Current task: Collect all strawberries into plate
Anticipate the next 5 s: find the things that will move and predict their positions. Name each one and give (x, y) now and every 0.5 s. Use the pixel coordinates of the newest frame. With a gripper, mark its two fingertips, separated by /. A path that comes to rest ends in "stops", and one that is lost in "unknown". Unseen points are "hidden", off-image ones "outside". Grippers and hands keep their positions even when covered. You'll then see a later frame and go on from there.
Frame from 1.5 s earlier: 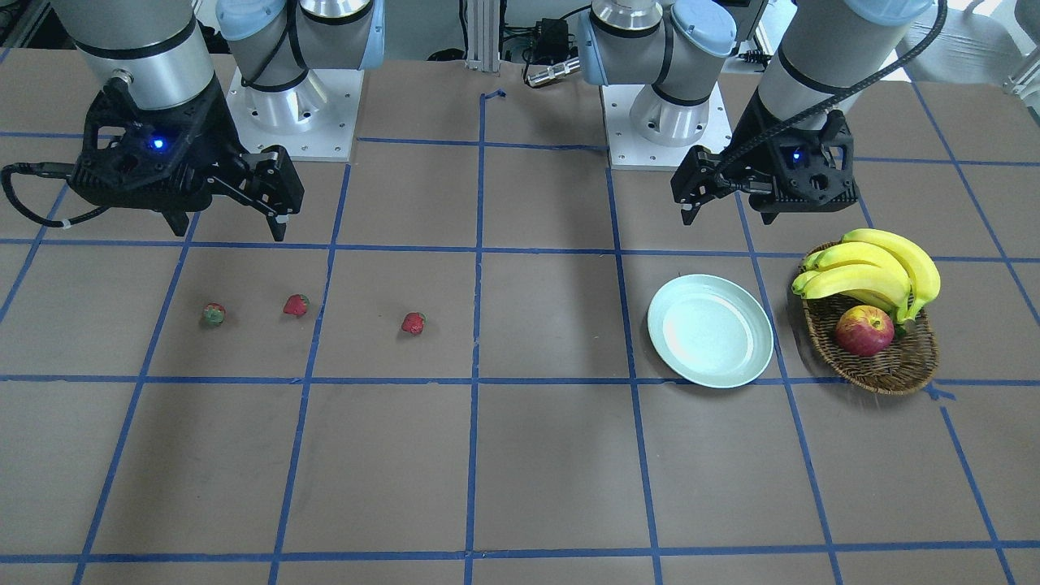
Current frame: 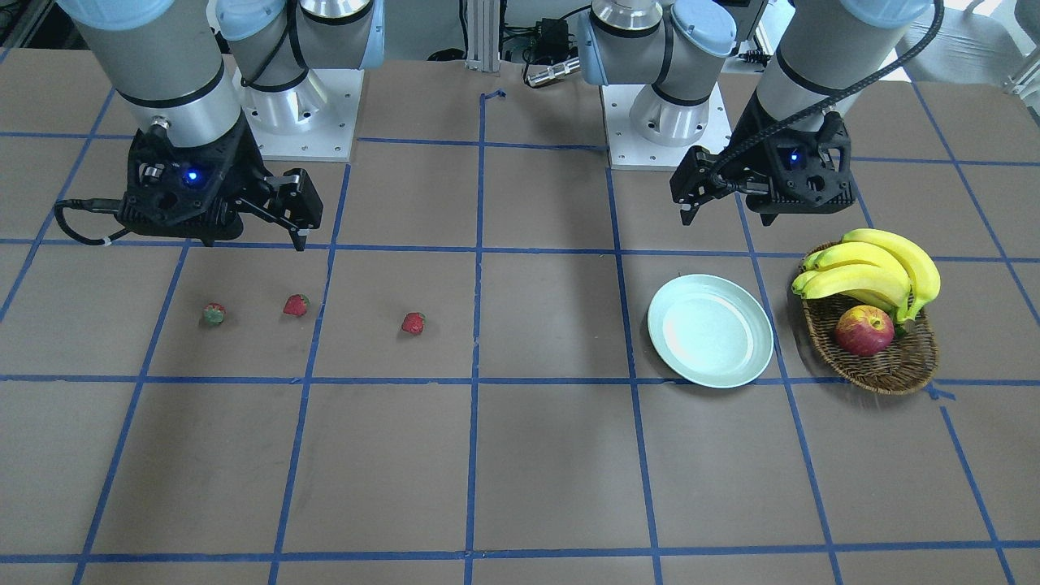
red strawberry: (413, 323) (413, 323) (413, 323) (413, 323) (413, 323) (413, 323) (413, 323) (417, 321) (449, 313) (485, 305) (507, 301)
robot's right gripper: (299, 242)/(217, 238) (338, 256)/(267, 255) (374, 278)/(312, 279) (408, 297)/(350, 295) (418, 310)/(360, 308) (422, 325)/(372, 323) (429, 329)/(386, 328) (427, 322)/(408, 322) (516, 300)/(496, 302) (548, 288)/(506, 293) (460, 302)/(400, 306)

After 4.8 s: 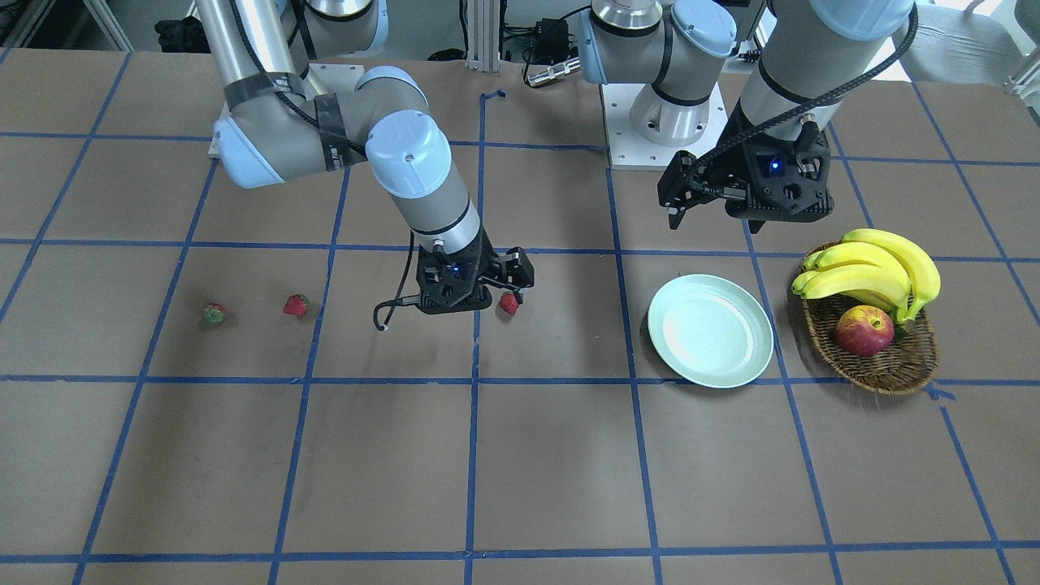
red strawberry: (296, 305) (296, 305) (296, 305) (296, 306) (296, 309) (304, 311) (434, 301) (475, 319) (510, 336) stops
robot's right gripper: (514, 295)/(458, 302) (380, 310)/(318, 309) (317, 301)/(262, 293) (320, 303)/(274, 293) (316, 302)/(298, 299) (321, 311)/(303, 306) (447, 295)/(429, 293) (527, 298)/(507, 296) (537, 298)/(497, 295) (441, 306)/(392, 301) (284, 309)/(233, 301)

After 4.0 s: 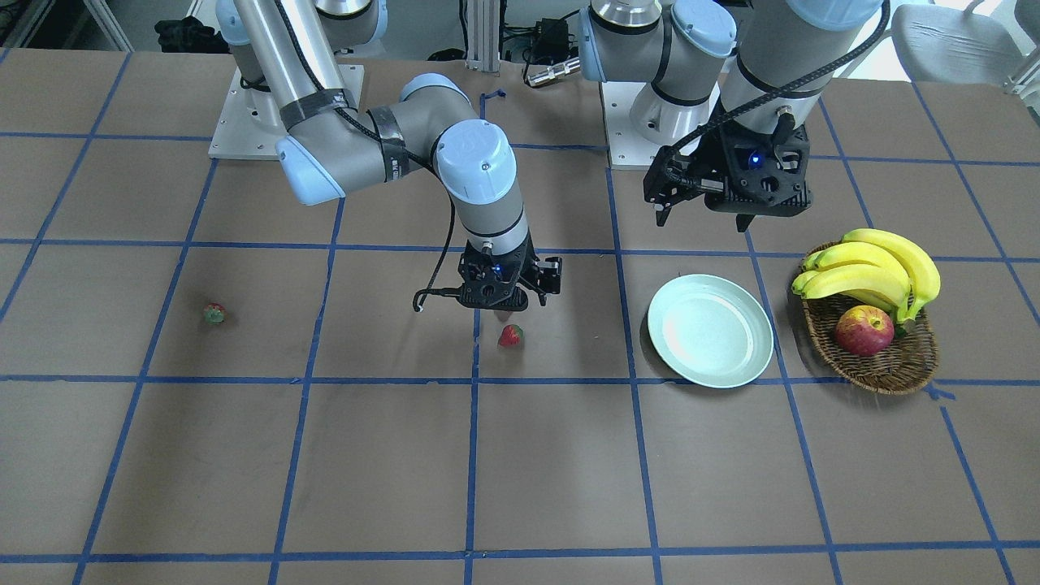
strawberry with green leafy top: (213, 314) hidden hidden hidden (213, 314) hidden (235, 311) (327, 302) (419, 293) (476, 302) (523, 318)
robot's right gripper: (537, 298)/(500, 295) (448, 306)/(399, 301) (290, 309)/(239, 302) (232, 302)/(190, 294) (235, 319)/(199, 312) (233, 315)/(204, 309) (229, 313)/(207, 308) (272, 316)/(254, 312) (439, 295)/(421, 291) (528, 287)/(511, 286) (540, 293)/(508, 291)

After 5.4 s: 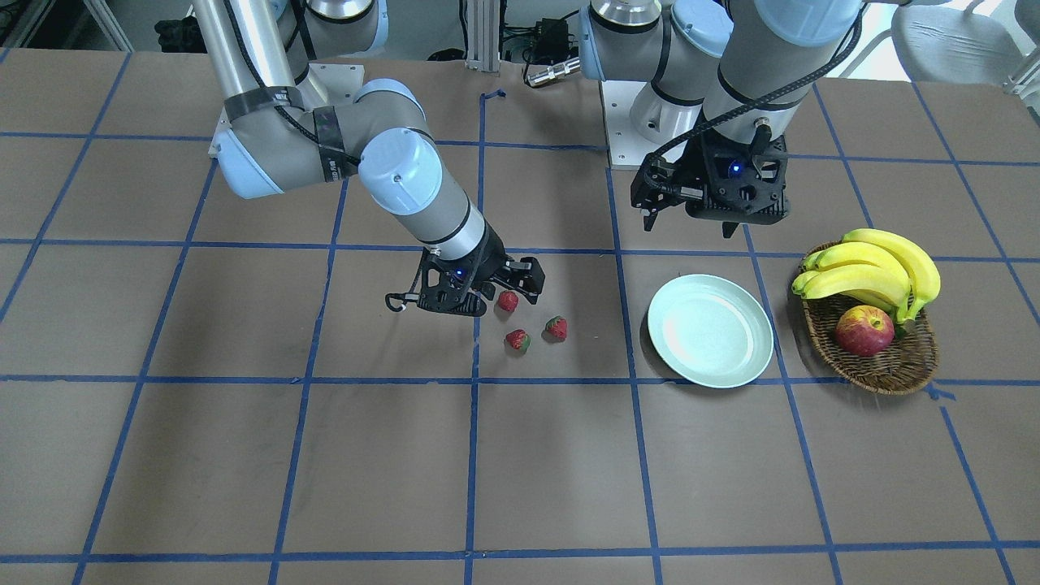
robot's left gripper: (721, 233)/(649, 227) (723, 236)/(652, 231) (704, 260)/(636, 259) (645, 296)/(585, 304) (610, 304)/(556, 320) (597, 312)/(545, 330) (592, 316)/(544, 336) (585, 319)/(543, 337) (569, 321)/(545, 332) (568, 319)/(550, 326) (607, 311)/(588, 317)
robot's right gripper: (528, 294)/(489, 291) (447, 264)/(401, 256) (376, 191)/(314, 178) (285, 190)/(213, 178) (278, 219)/(210, 209) (285, 212)/(201, 201) (287, 212)/(201, 204) (277, 234)/(186, 226) (270, 236)/(177, 228) (260, 241)/(167, 233) (257, 243)/(164, 236)

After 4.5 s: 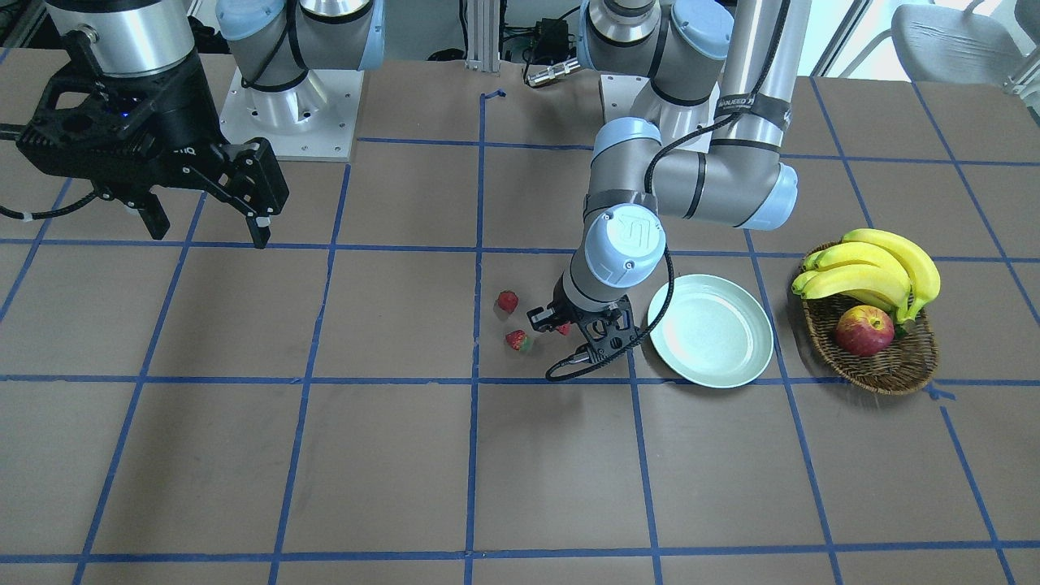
strawberry with green leafy top: (562, 325) hidden hidden hidden hidden hidden hidden hidden (723, 299) stops
robot's left gripper: (568, 318)/(551, 325) (610, 311)/(591, 317) (660, 306)/(640, 308) (697, 305)/(677, 305) (714, 303)/(694, 302) (726, 298)/(686, 297) (713, 295)/(656, 302) (631, 297)/(580, 320) (581, 313)/(543, 350) (553, 324)/(521, 365) (537, 322)/(507, 361)
robot's right gripper: (259, 242)/(167, 234) (257, 243)/(165, 235) (269, 235)/(184, 227) (277, 207)/(185, 209) (263, 180)/(173, 177) (264, 186)/(175, 182) stops

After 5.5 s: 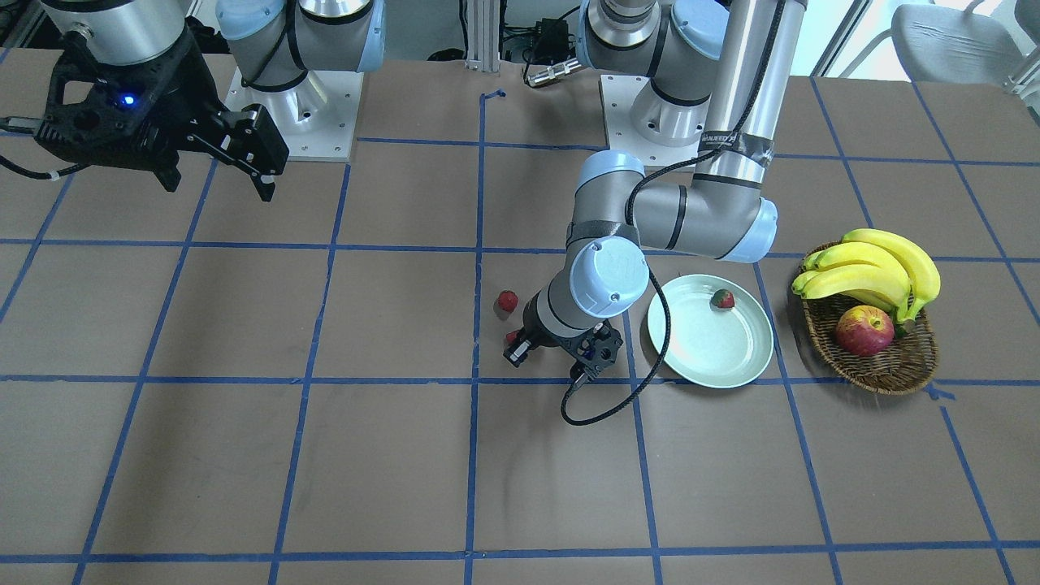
red strawberry: (517, 341) hidden hidden hidden hidden hidden hidden hidden hidden (699, 299) (699, 299)
robot's left gripper: (526, 335)/(513, 350) (548, 334)/(535, 347) (607, 320)/(590, 328) (676, 316)/(657, 318) (717, 299)/(697, 298) (719, 296)/(699, 295) (733, 294)/(681, 293) (660, 275)/(607, 293) (591, 270)/(548, 302) (557, 284)/(518, 320) (539, 288)/(501, 324)

